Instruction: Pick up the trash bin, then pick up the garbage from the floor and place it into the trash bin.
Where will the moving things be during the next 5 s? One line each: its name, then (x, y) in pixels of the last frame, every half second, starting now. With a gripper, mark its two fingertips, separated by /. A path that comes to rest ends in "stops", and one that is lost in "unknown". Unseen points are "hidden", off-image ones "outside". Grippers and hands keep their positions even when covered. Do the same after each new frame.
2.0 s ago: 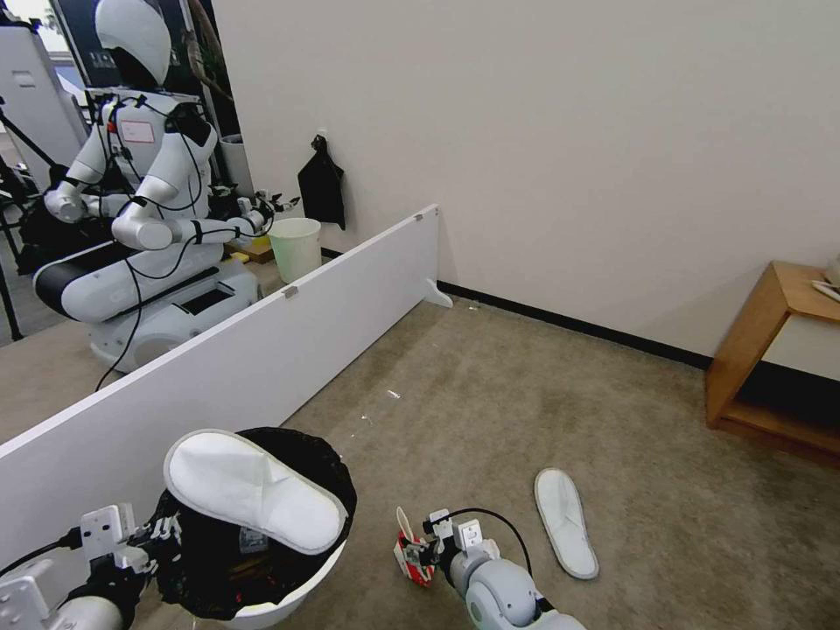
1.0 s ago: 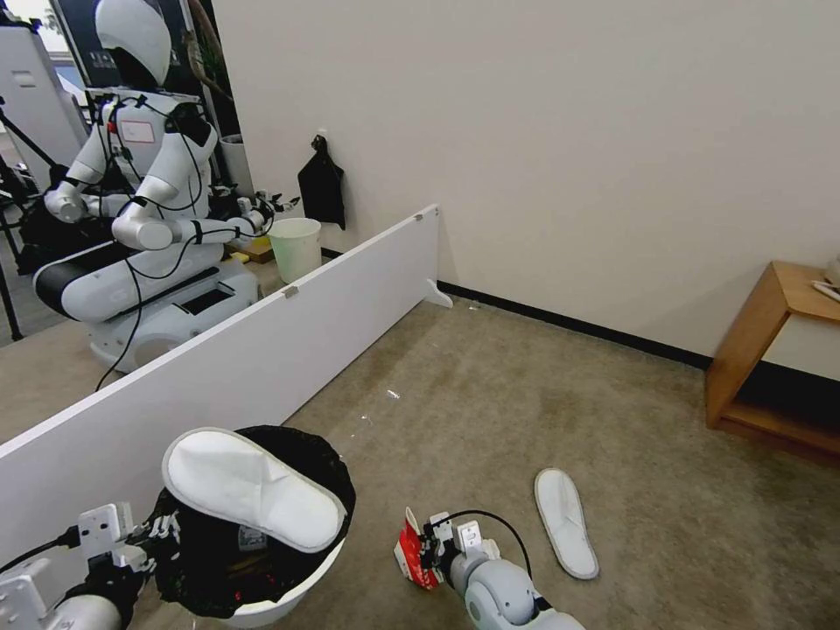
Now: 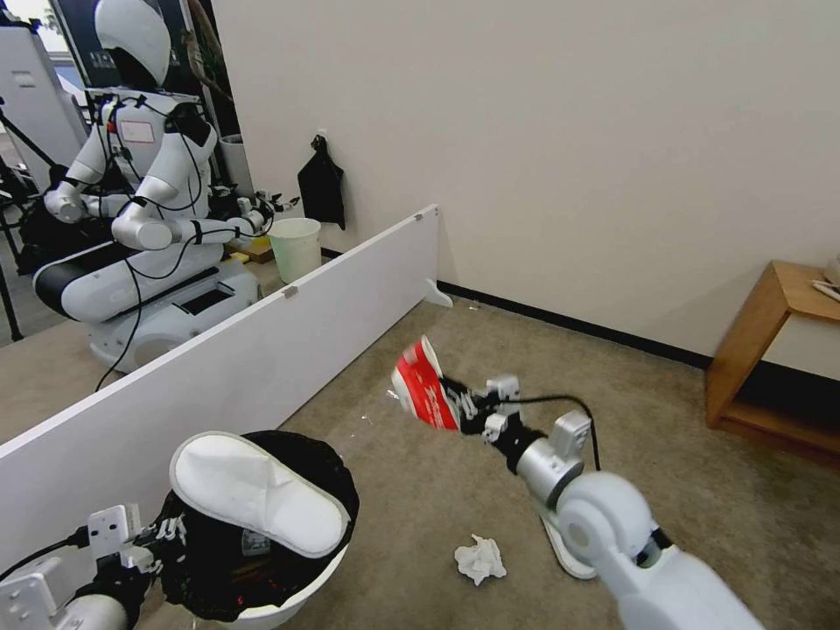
white slipper: (256, 493) (258, 497) (259, 498) (259, 497) (260, 514) (259, 537) (256, 550) (247, 556) (242, 559) stops
crushed red paper cup: (425, 387) (332, 317) (267, 378) (270, 432) (295, 478) (287, 499) (277, 520) (276, 535) (273, 544) stops
robot's right gripper: (443, 383)/(442, 383) (364, 311)/(363, 311) (255, 362)/(254, 362) (298, 424)/(298, 424) (308, 465)/(308, 466) (303, 486)/(303, 486) (289, 504)/(289, 505) (274, 508)/(260, 522) (320, 464)/(280, 500) (427, 368)/(379, 394) (519, 417)/(472, 434)

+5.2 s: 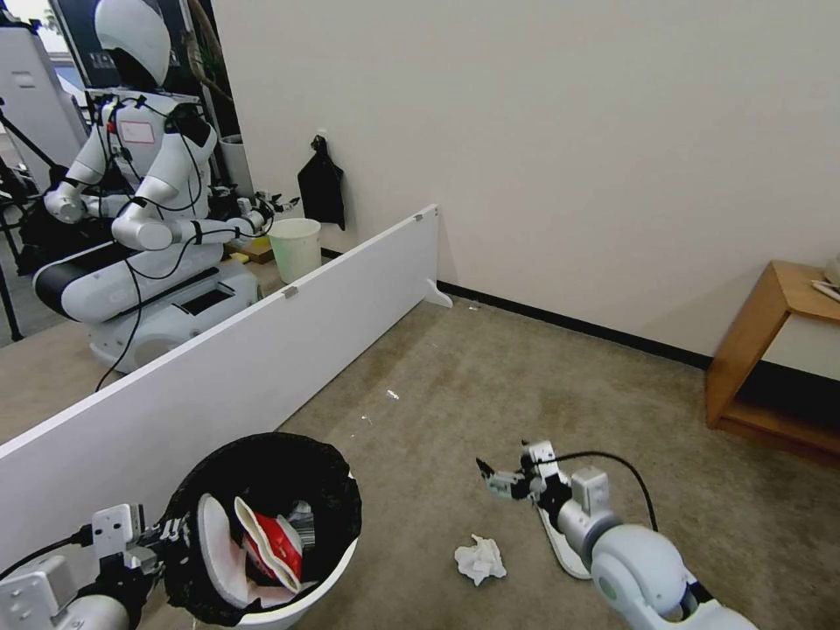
crumpled white tissue: (480, 560) (480, 560) (480, 560) (479, 560) (480, 560) (486, 560) (492, 560) (474, 501) (415, 418) (299, 371) (233, 417)
robot's right gripper: (524, 442)/(478, 459) (522, 509)/(479, 529) (521, 536)/(479, 553) (506, 538)/(466, 554) (480, 546)/(445, 559) (483, 563)/(470, 567) (487, 566)/(487, 566) (487, 526)/(487, 526) (415, 413)/(415, 413) (279, 364)/(279, 364) (222, 429)/(222, 429)

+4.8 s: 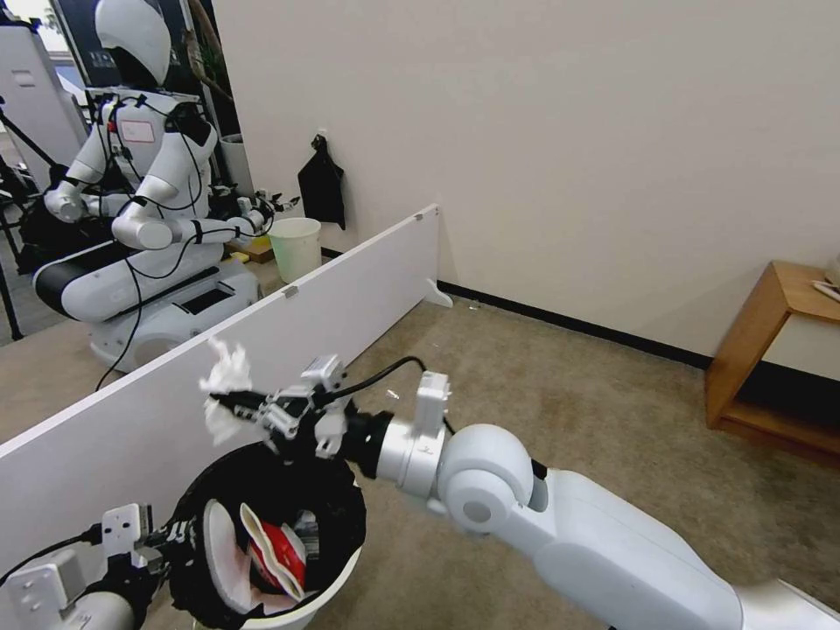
white trash bin with black liner: (266, 539) (271, 523) (268, 516) (277, 518) (280, 524) (281, 527) stops
white slipper: (241, 564) (244, 546) (241, 538) (249, 542) (252, 546) (252, 549) stops
crushed red paper cup: (274, 551) (277, 533) (274, 526) (285, 530) (289, 535) (288, 537) stops
crumpled white tissue: (227, 391) (251, 442) (287, 470) (294, 486) (320, 529) stops
robot's left gripper: (192, 513)/(195, 512) (197, 490)/(200, 490) (195, 486)/(198, 485) (203, 489)/(206, 488) (207, 494)/(210, 493) (207, 496)/(210, 495) stops
robot's right gripper: (220, 398)/(220, 399) (244, 464)/(244, 464) (285, 481)/(285, 481) (300, 485)/(281, 498) (310, 481)/(264, 514) (332, 456)/(280, 496) (486, 367)/(437, 382) (611, 426)/(556, 431) (622, 475)/(571, 477) (623, 495)/(574, 500) (620, 516)/(577, 539)

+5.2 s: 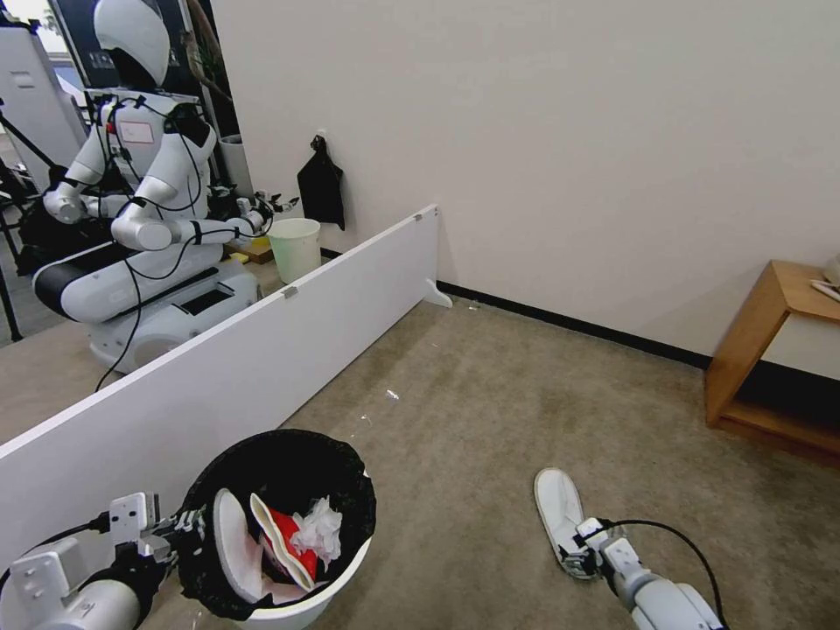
robot's right gripper: (611, 522)/(570, 548) (578, 535)/(540, 560) (583, 542)/(545, 565) (582, 545)/(543, 567) (588, 547)/(550, 569) (589, 547)/(551, 569) (599, 553)/(560, 574) (620, 561)/(580, 582) (641, 536)/(599, 558) (641, 533)/(599, 555) (630, 532)/(591, 557)

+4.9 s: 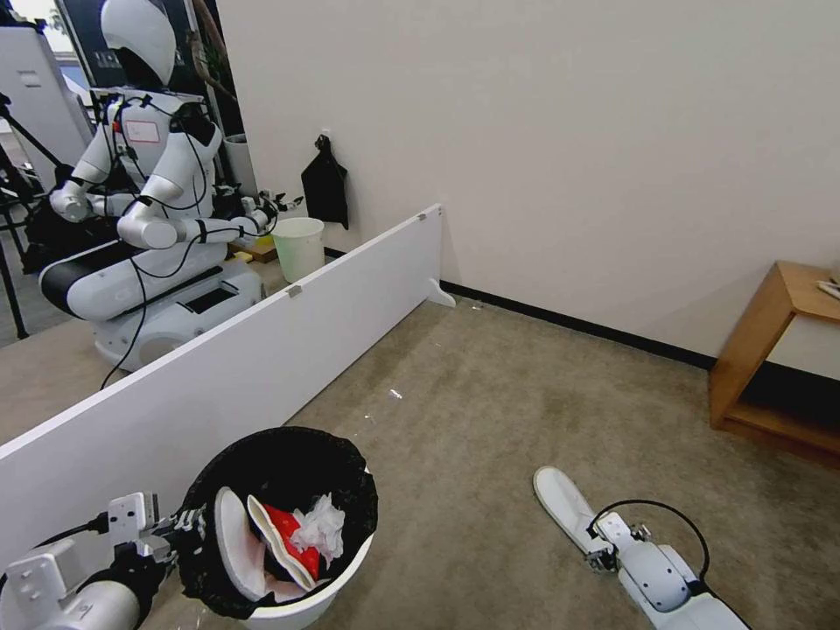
white trash bin with black liner: (278, 529) (278, 529) (278, 529) (278, 529) (278, 529) (278, 529) (278, 527) (280, 526) (298, 524) (317, 522) (324, 522)
white slipper: (249, 550) (248, 551) (248, 551) (248, 551) (248, 551) (248, 550) (248, 550) (251, 549) (269, 545) (288, 541) (295, 541)
crushed red paper cup: (283, 541) (283, 541) (283, 541) (283, 542) (283, 542) (283, 540) (284, 539) (286, 538) (304, 537) (321, 536) (328, 536)
crumpled white tissue: (318, 528) (316, 529) (317, 529) (317, 529) (318, 529) (318, 528) (318, 527) (320, 526) (337, 525) (353, 524) (360, 525)
white slipper: (574, 516) (572, 516) (573, 515) (573, 515) (576, 511) (579, 507) (581, 496) (589, 452) (561, 388) (534, 325) (473, 310)
robot's left gripper: (204, 500)/(207, 499) (203, 501)/(206, 500) (203, 501)/(206, 500) (204, 501)/(207, 500) (204, 501)/(207, 500) (204, 501)/(207, 500) (204, 499)/(207, 498) (206, 498)/(209, 497) (220, 492)/(223, 491) (244, 486)/(246, 485) (259, 493)/(262, 493)
robot's right gripper: (632, 531)/(593, 556) (623, 536)/(585, 561) (626, 537)/(589, 561) (629, 537)/(591, 561) (619, 538)/(598, 551) (612, 545)/(612, 545) (618, 541)/(618, 541) (627, 492)/(627, 492) (624, 442)/(623, 442) (581, 400)/(580, 400) (491, 356)/(491, 356)

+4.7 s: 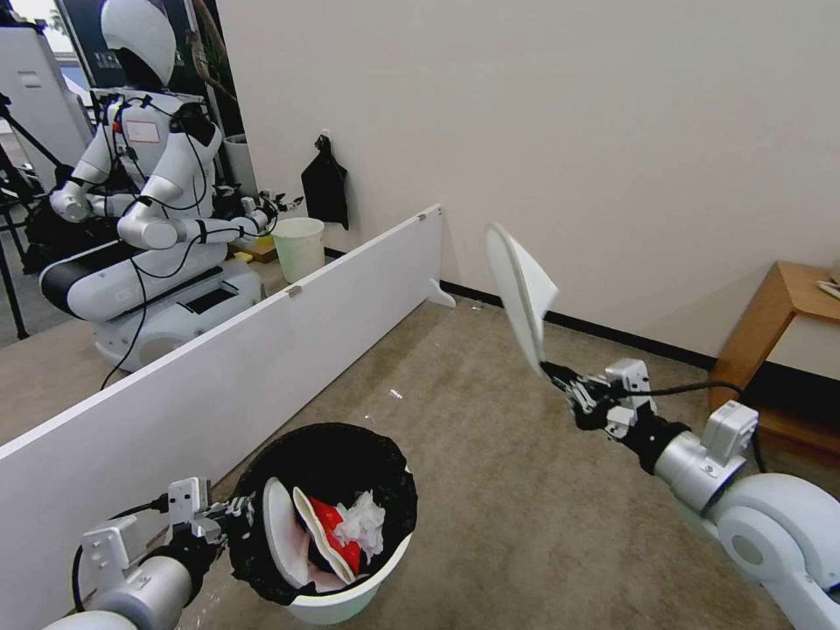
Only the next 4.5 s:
crushed red paper cup: (328, 535) (328, 537) (328, 539) (328, 539) (328, 530) (329, 528) (330, 534) (333, 539) (333, 545) (323, 555)
white slipper: (522, 299) (440, 318) (358, 337) (310, 371) (332, 411) (333, 434) (332, 483) (330, 497) (326, 504) (314, 513)
robot's right gripper: (550, 371)/(550, 371) (455, 358)/(455, 358) (363, 409)/(363, 409) (357, 463)/(356, 463) (375, 486)/(375, 486) (378, 505)/(378, 505) (382, 522)/(377, 530) (396, 511)/(371, 549) (405, 492)/(369, 549) (519, 374)/(473, 410)

